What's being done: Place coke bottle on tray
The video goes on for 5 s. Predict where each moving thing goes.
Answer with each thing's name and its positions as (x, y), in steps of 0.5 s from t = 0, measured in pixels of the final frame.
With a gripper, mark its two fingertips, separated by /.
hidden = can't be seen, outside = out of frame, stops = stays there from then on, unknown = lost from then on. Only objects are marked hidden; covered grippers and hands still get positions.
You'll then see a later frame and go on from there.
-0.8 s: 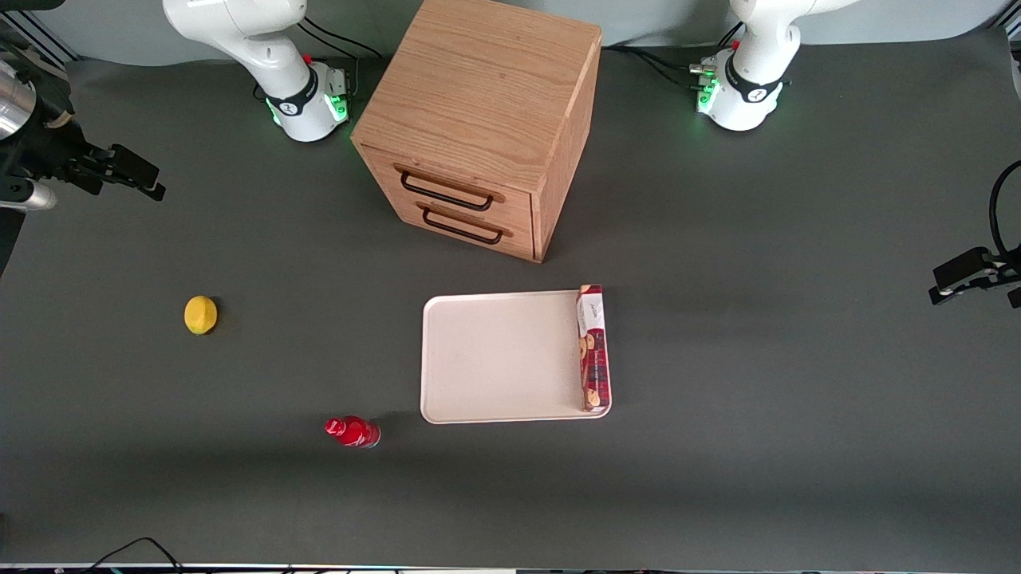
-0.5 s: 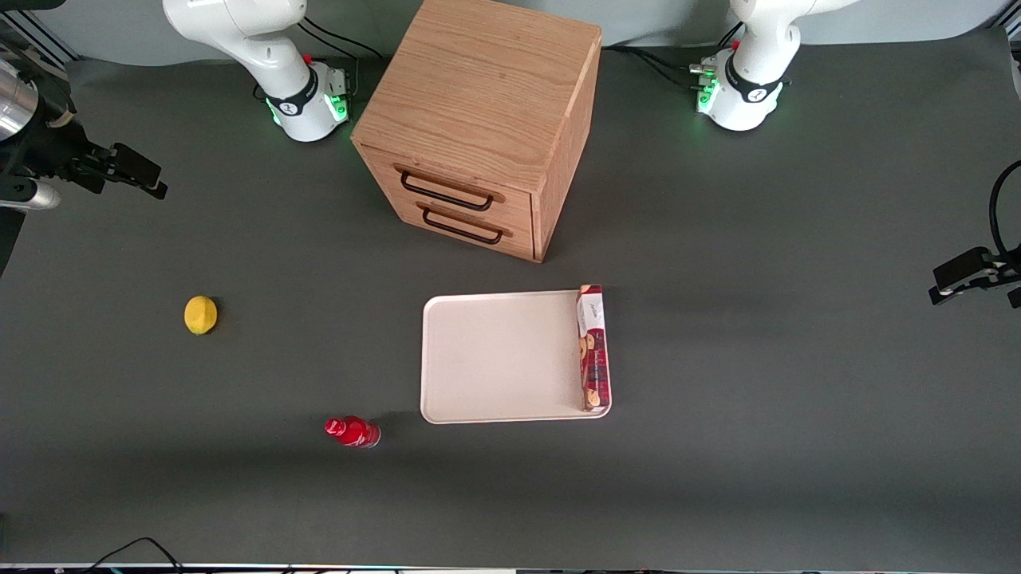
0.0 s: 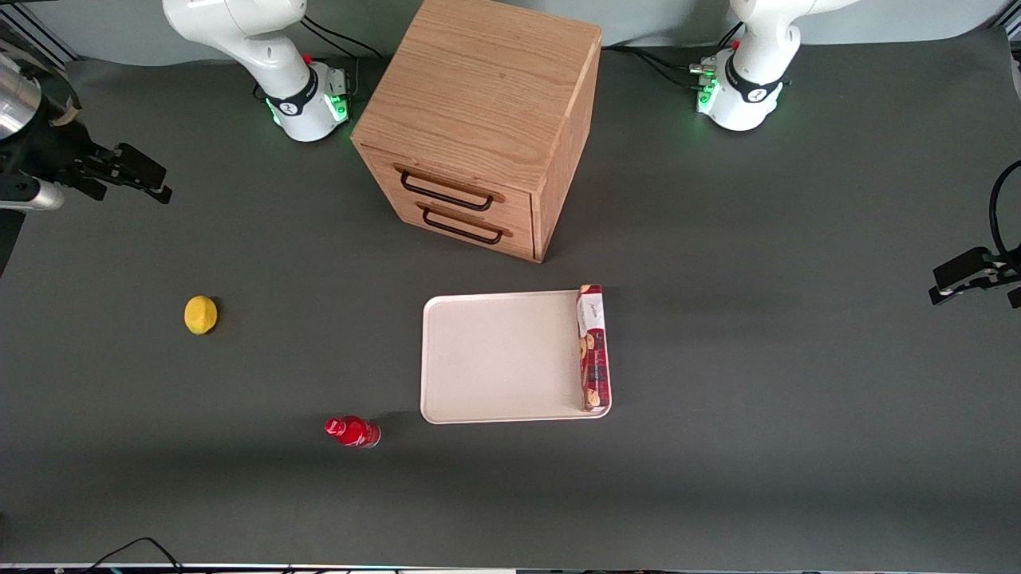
red coke bottle: (354, 432) (354, 432) (354, 432) (354, 432) (347, 422) (307, 368) (268, 315) (328, 325) (396, 340) (440, 350) (445, 351)
left gripper: (166, 203)/(171, 191) (253, 300)/(256, 286) (305, 373)/(311, 357) (348, 432)/(356, 417) (342, 420)/(348, 409) (293, 367)/(299, 353) (244, 313)/(251, 297) (314, 325)/(320, 310) (392, 342)/(397, 328) (445, 354)/(449, 342) (444, 353)/(449, 340)

